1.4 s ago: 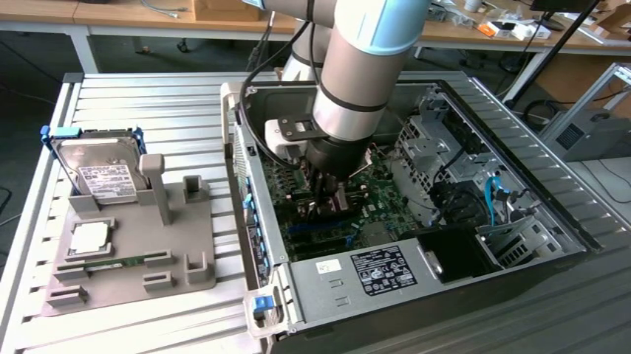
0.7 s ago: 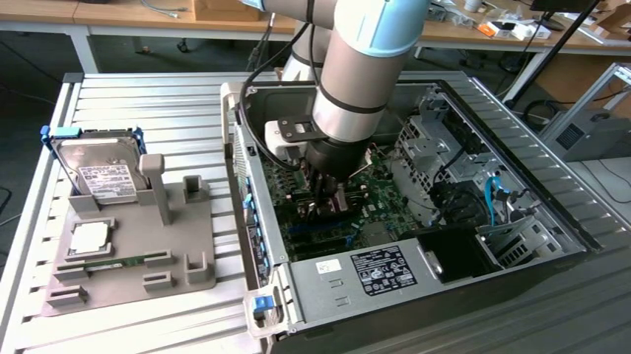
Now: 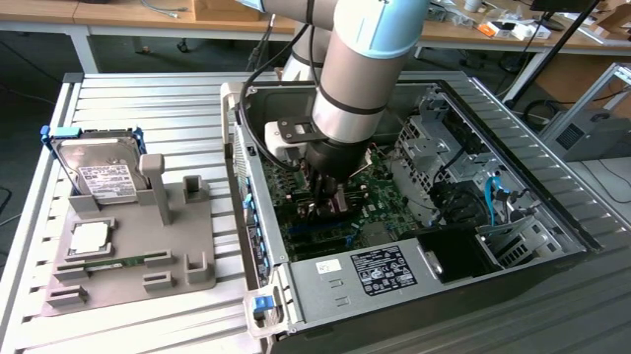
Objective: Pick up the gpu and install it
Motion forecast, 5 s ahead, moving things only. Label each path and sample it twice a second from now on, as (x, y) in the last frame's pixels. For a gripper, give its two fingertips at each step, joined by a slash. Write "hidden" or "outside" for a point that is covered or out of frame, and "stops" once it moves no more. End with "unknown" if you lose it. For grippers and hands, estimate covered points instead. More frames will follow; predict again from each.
gripper: (328, 210)/(332, 218) (328, 210)/(332, 219) (328, 211)/(332, 219) (328, 212)/(332, 220) (328, 212)/(331, 221) (328, 212)/(331, 221) (327, 210)/(332, 222) (327, 210)/(332, 222) (329, 204)/(333, 217) (330, 199)/(335, 211) (331, 193)/(336, 205)

